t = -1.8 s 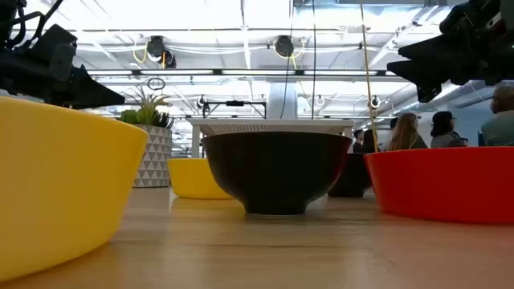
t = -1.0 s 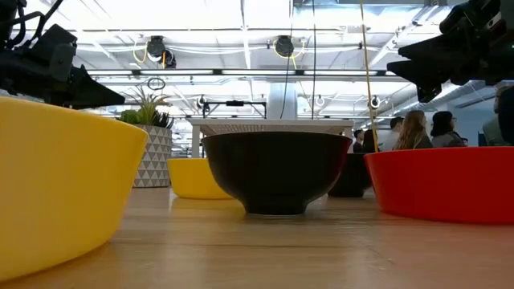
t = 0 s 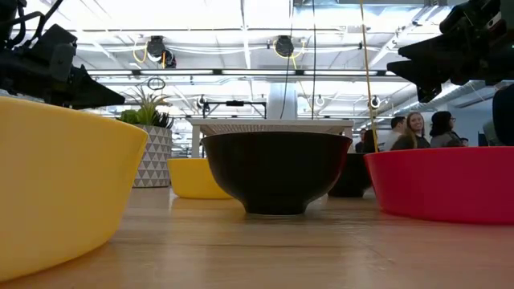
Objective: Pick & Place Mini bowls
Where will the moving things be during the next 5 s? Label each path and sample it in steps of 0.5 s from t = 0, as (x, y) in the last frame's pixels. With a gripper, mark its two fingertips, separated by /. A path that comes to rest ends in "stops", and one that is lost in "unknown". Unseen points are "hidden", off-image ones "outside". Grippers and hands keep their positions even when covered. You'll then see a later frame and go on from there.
robot's left gripper: (125, 100)/(125, 99) (125, 99)/(125, 99) (125, 99)/(125, 99) (125, 99)/(125, 99) (125, 99)/(125, 99) (125, 99)/(125, 100) (125, 99)/(126, 98) (127, 96)/(127, 95) (129, 44)/(129, 43) (148, 51)/(148, 50) (188, 60)/(188, 60)

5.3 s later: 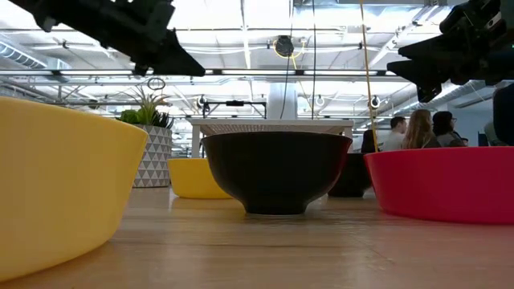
small yellow bowl: (212, 178) (212, 178) (212, 178) (212, 178) (212, 178) (212, 178) (218, 165) (226, 149) (242, 109) (234, 100) (226, 110)
robot's left gripper: (206, 71)/(207, 71) (229, 72)/(229, 71) (232, 96)/(232, 95) (232, 104)/(235, 100) (224, 113)/(226, 108) (205, 120)/(199, 114) (207, 173)/(202, 176) (209, 170)/(209, 171) (259, 87)/(259, 87) (240, 92)/(241, 92) (236, 106)/(236, 106)

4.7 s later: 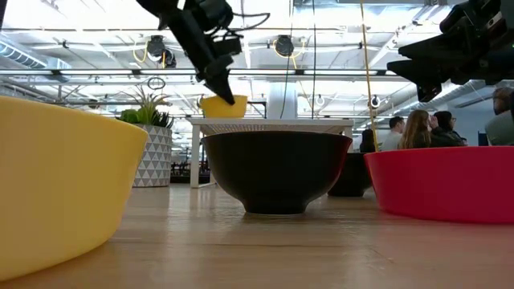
robot's left gripper: (233, 102)/(233, 102) (237, 110)/(237, 110) (239, 105)/(241, 105) (251, 82)/(255, 80) (173, 78)/(170, 65) (62, 112)/(58, 108) (11, 175)/(7, 181) (6, 180)/(6, 180) (106, 105)/(106, 105) (205, 54)/(205, 54) (236, 71)/(236, 71)

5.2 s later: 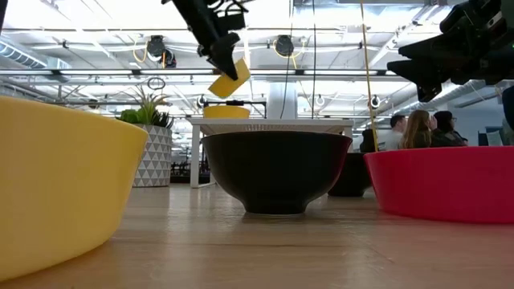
small yellow bowl: (230, 79) (228, 93) (226, 100) (226, 100) (225, 100) (225, 102) (226, 105) (226, 106) (226, 106) (226, 109) (226, 112)
robot's left gripper: (236, 79)/(237, 79) (236, 92)/(236, 92) (233, 97)/(234, 97) (234, 97)/(234, 97) (233, 97)/(234, 97) (233, 96)/(234, 97) (232, 92)/(237, 93) (245, 58)/(250, 56) (226, 70)/(233, 72) (230, 103)/(236, 105) (227, 73)/(233, 73)
robot's right gripper: (403, 75)/(393, 85) (403, 75)/(393, 85) (403, 75)/(393, 85) (403, 75)/(393, 85) (403, 75)/(393, 85) (403, 75)/(393, 85) (403, 75)/(393, 85) (403, 75)/(393, 85) (403, 75)/(393, 85) (403, 75)/(393, 85) (404, 41)/(394, 54)

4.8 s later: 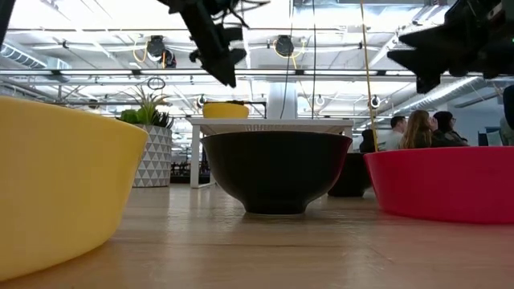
small red bowl: hidden hidden hidden hidden hidden hidden hidden (384, 112) (353, 96) (326, 114) (315, 117)
robot's left gripper: (228, 84)/(234, 85) (227, 65)/(232, 62) (219, 54)/(222, 52) (209, 57)/(211, 55) (207, 58)/(209, 56) (206, 59)/(208, 57) (201, 61)/(202, 60) stops
robot's right gripper: (402, 61)/(393, 72) (402, 40)/(393, 54) (377, 67)/(377, 74) (384, 128)/(388, 129) (388, 159)/(394, 159) (397, 176)/(400, 173) (399, 175)/(399, 175) (392, 136)/(392, 136) (340, 92)/(340, 92) (312, 114)/(312, 114) (303, 113)/(303, 113)

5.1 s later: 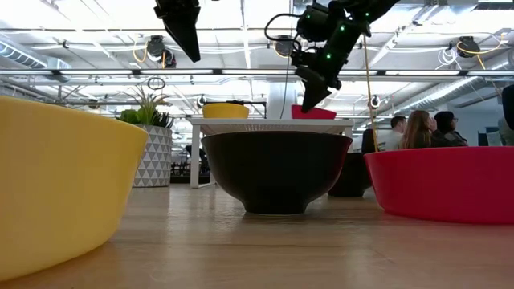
small red bowl: hidden hidden hidden hidden hidden hidden hidden hidden (353, 87) (317, 75) (314, 96)
robot's right gripper: (302, 113)/(303, 113) (303, 101)/(306, 101) (344, 74)/(344, 81) (426, 101)/(420, 115) (467, 144)/(467, 152) (468, 175)/(469, 178) (474, 186)/(474, 186) (429, 136)/(429, 136) (342, 65)/(342, 65) (306, 60)/(306, 60) (307, 95)/(307, 95)

